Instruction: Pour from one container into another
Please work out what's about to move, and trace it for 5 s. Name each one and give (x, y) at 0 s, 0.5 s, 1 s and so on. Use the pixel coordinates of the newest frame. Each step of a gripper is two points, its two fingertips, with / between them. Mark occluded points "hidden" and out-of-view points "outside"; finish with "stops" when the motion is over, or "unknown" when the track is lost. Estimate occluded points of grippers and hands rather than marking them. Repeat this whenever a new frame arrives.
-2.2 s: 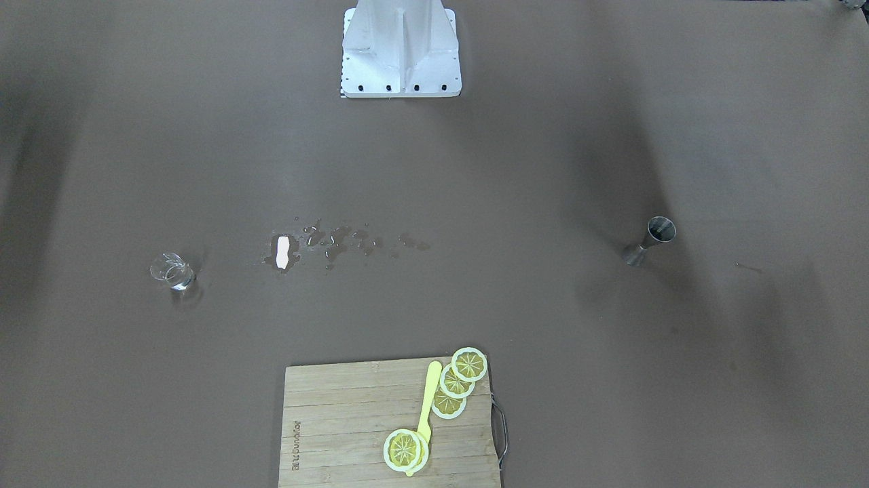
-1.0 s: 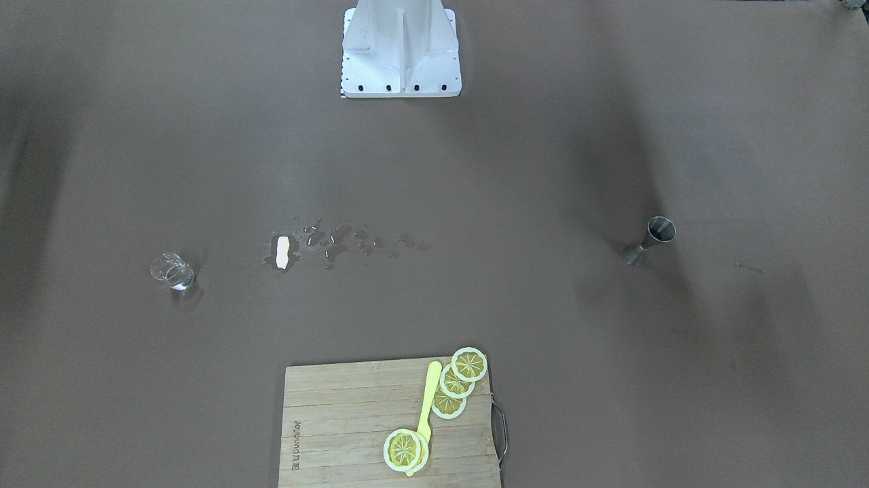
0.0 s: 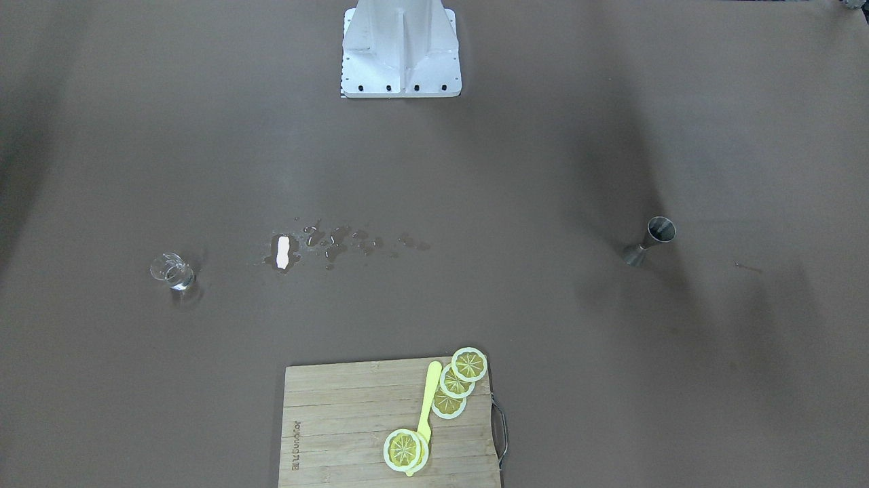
robot's left gripper: outside outside outside outside outside outside outside outside/(849, 189) (841, 178)/(814, 197) (783, 172)/(753, 189) (729, 166)/(696, 181)
robot's right gripper: outside outside outside outside outside outside outside outside (43, 246)/(5, 292) (97, 246)/(61, 291) (132, 239)/(99, 284)

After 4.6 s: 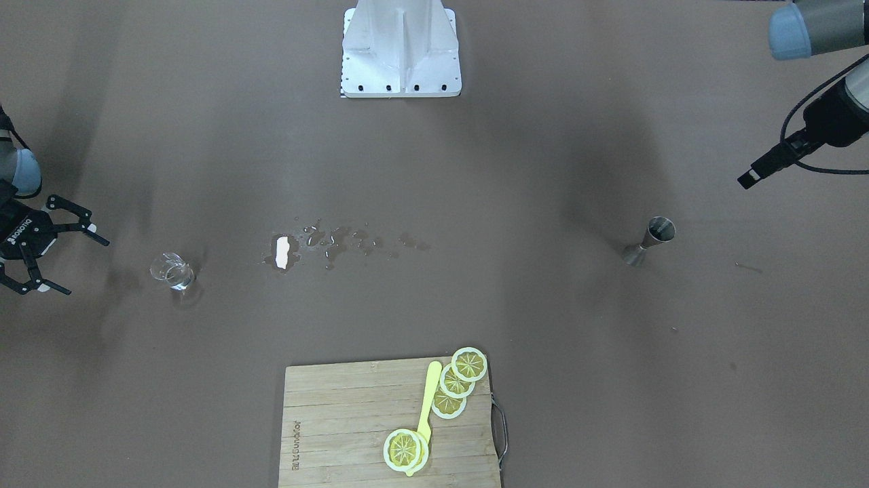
robot's left gripper: (773, 169)/(743, 186) (719, 167)/(686, 181) (705, 157)/(671, 169) (695, 148)/(659, 158) (674, 143)/(636, 154) (672, 147)/(634, 158) (662, 150)/(623, 160) (648, 148)/(608, 158) (660, 147)/(618, 157) (664, 163)/(621, 173) (669, 172)/(625, 183)
robot's right gripper: (105, 246)/(69, 291) (136, 235)/(106, 280) (131, 229)/(103, 276) (130, 227)/(104, 273) (122, 225)/(96, 272) (125, 227)/(103, 274) (130, 236)/(112, 284) (145, 241)/(127, 288) (163, 245)/(145, 290) (165, 247)/(147, 292) (172, 251)/(154, 296)

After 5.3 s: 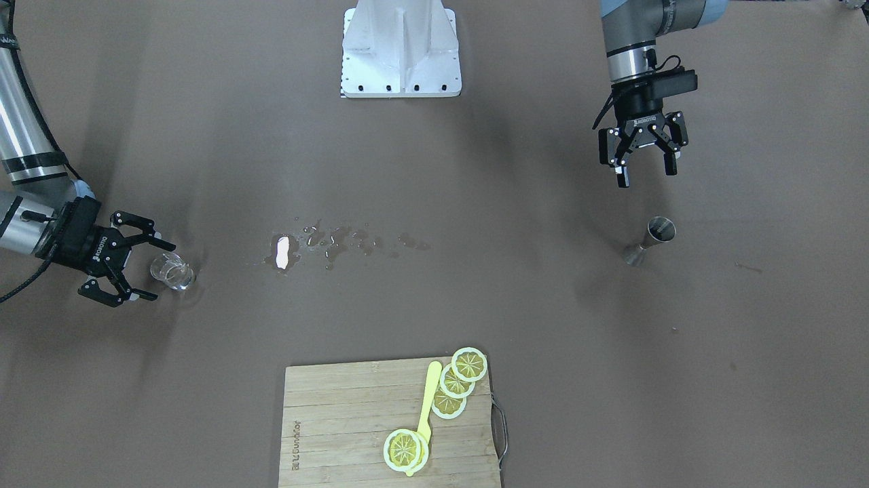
robot's left gripper: (670, 181)/(625, 193) (669, 189)/(627, 202) (667, 196)/(627, 208) (661, 207)/(620, 219) (654, 217)/(613, 229) (654, 220)/(615, 232) (658, 221)/(618, 234) (663, 223)/(623, 236) (663, 227)/(625, 239) (668, 231)/(631, 244) (665, 240)/(628, 253)
robot's right gripper: (175, 251)/(158, 296) (182, 250)/(165, 295) (185, 249)/(169, 293) (187, 250)/(171, 294) (190, 252)/(174, 297) (192, 253)/(177, 296) (193, 255)/(179, 295) (191, 255)/(178, 293) (192, 257)/(180, 291) stops

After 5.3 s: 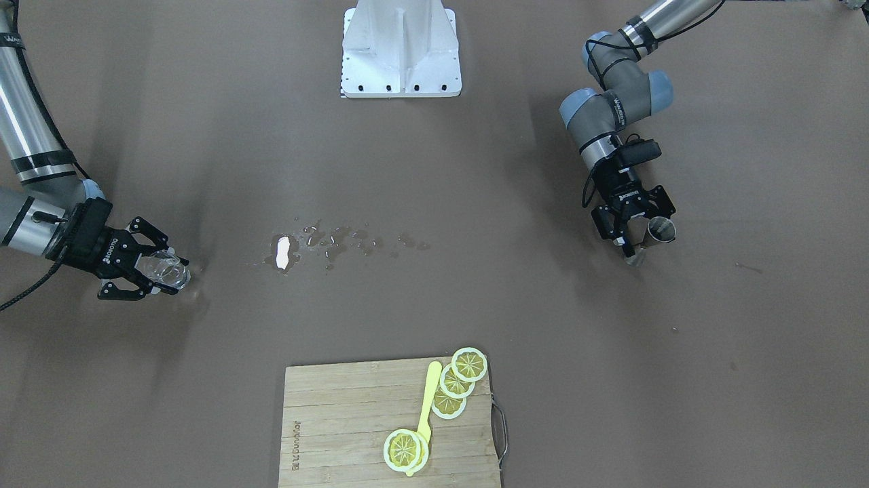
clear glass measuring cup: (167, 271) (163, 274) (163, 275) (180, 256) (202, 230) (221, 208) (232, 197) stops
steel jigger: (650, 240) (650, 240) (650, 240) (650, 240) (650, 240) (650, 240) (650, 239) (638, 236) (623, 233) (596, 229) (546, 226)
robot's left gripper: (670, 242)/(633, 256) (669, 243)/(633, 257) (672, 248)/(642, 260) (673, 252)/(649, 261) (670, 254)/(646, 263) (667, 257)/(645, 266) (659, 260)/(651, 264) (655, 256)/(647, 259) (647, 253)/(637, 256) (602, 257)/(591, 259) (555, 261)/(543, 260)
robot's right gripper: (187, 266)/(178, 290) (183, 269)/(173, 295) (184, 270)/(173, 298) (198, 263)/(186, 292) (219, 240)/(206, 269) (247, 206)/(234, 235) (259, 197)/(247, 225) (263, 196)/(252, 224) (260, 196)/(248, 224) stops

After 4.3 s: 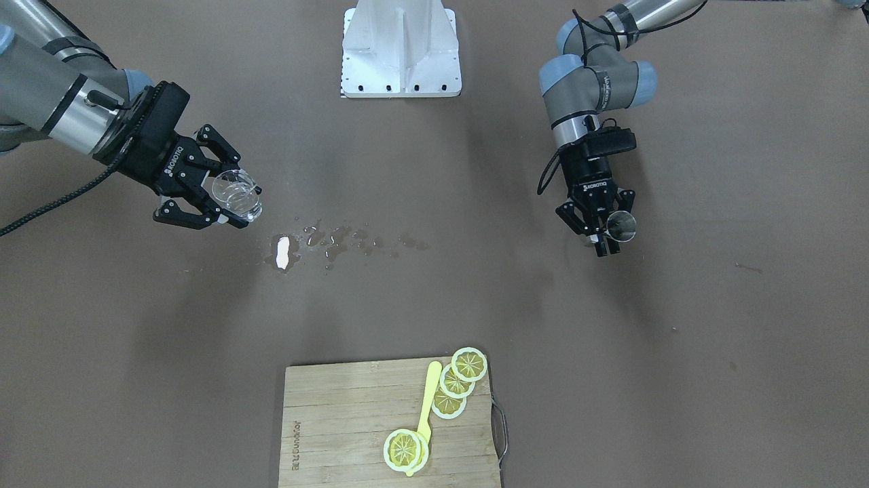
clear glass measuring cup: (236, 195) (233, 197) (230, 198) (228, 200) (226, 201) (225, 203) (232, 189) (247, 175) (268, 176) (290, 177) (307, 173)
steel jigger: (612, 230) (562, 227) (512, 224) (465, 216) (430, 193) (395, 169) (384, 164) stops
robot's left gripper: (617, 254)/(607, 257) (571, 261)/(560, 261) (512, 263)/(501, 260) (459, 244)/(449, 238) (407, 217)/(399, 209) (375, 191)/(368, 183) (375, 190)/(369, 182) (374, 197)/(368, 190) (376, 199)/(370, 192) (381, 188)/(375, 181) (373, 188)/(367, 180)
robot's right gripper: (259, 196)/(247, 225) (256, 198)/(244, 226) (254, 199)/(242, 227) (250, 200)/(238, 228) (246, 202)/(234, 229) (246, 203)/(234, 230) (247, 201)/(235, 228) (266, 167)/(256, 192) (293, 164)/(287, 187) (307, 182)/(300, 206) (312, 182)/(306, 206)

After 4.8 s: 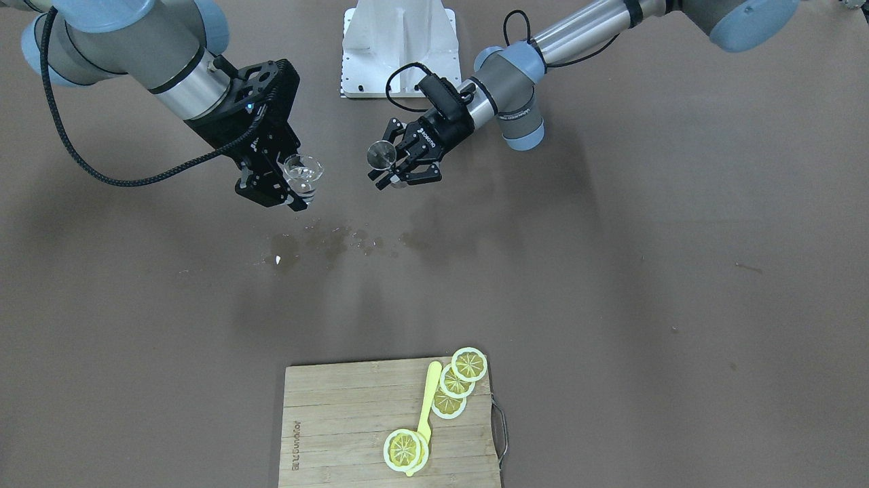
clear glass measuring cup: (301, 178) (312, 167) (321, 157) (327, 148) (333, 140) (336, 143) (340, 146) (346, 152) (347, 157) stops
robot's right gripper: (309, 184)/(303, 208) (317, 176)/(313, 200) (318, 166)/(317, 188) (319, 154)/(320, 176) (328, 151)/(329, 172) (333, 152)/(335, 173) (330, 156)/(332, 177) (332, 159)/(335, 180) (336, 166)/(338, 188) (330, 169)/(332, 191) (329, 170)/(331, 191)

